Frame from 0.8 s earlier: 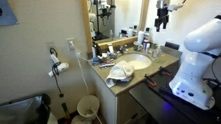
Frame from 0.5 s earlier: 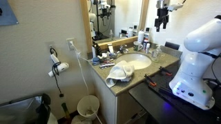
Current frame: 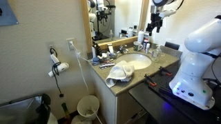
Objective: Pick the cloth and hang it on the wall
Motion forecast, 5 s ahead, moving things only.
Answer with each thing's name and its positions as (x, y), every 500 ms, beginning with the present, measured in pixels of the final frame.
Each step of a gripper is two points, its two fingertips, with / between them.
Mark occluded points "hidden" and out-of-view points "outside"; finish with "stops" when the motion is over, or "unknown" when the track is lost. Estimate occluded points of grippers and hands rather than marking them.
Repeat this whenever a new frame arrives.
white cloth: (121, 73) (121, 73) (121, 73) (121, 74) (120, 75) (119, 74) (121, 63) (127, 43) (132, 23) (139, 12) (146, 4)
gripper: (157, 32)/(151, 35) (142, 44)/(133, 46) (129, 57)/(120, 58) (127, 67)/(118, 68) (123, 70)/(120, 70) (122, 72)/(120, 72) (121, 61)/(120, 61) (124, 43)/(122, 43) (135, 18)/(133, 18) outside outside

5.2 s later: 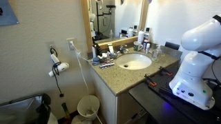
white cloth: (148, 0) hidden hidden hidden (173, 0) (172, 1) (172, 1) (174, 5) (176, 9) (177, 10) (177, 11)

